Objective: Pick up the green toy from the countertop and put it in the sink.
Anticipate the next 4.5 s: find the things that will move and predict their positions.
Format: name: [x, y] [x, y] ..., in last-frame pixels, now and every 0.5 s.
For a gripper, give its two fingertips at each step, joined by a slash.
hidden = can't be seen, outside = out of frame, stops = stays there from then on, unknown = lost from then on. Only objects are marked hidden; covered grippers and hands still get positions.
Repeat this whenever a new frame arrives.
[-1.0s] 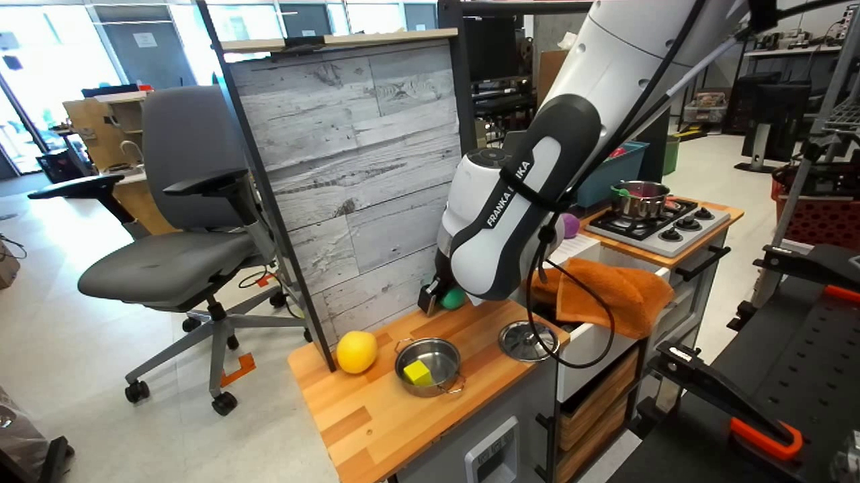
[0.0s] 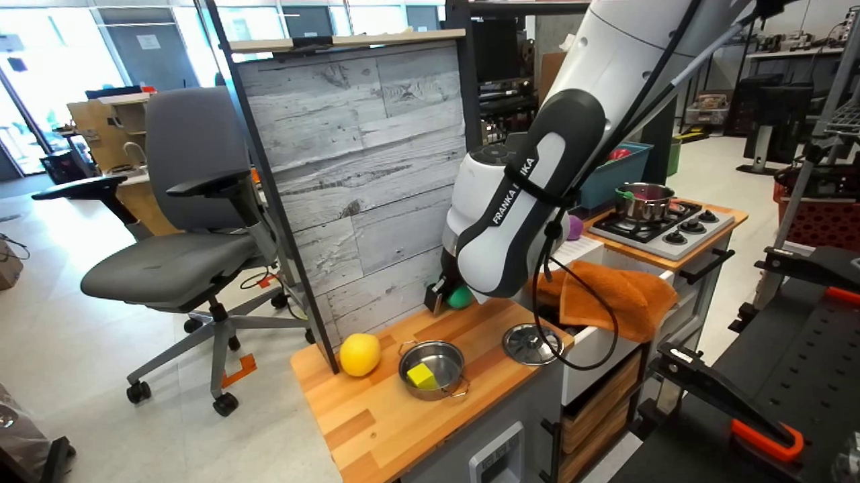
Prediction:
green ball toy: [458, 297] [490, 268] [591, 231] [659, 196] [646, 185] [633, 174] [620, 172] [608, 173] [616, 195] [624, 219]
gripper: [448, 301]/[445, 302] [466, 285]/[466, 285] [592, 239]/[592, 239] [671, 210]/[671, 210] [668, 202]/[668, 202] [643, 187]/[643, 187] [618, 196]/[618, 196] [616, 184]/[616, 184] [624, 182]/[613, 184] [636, 179]/[605, 182]

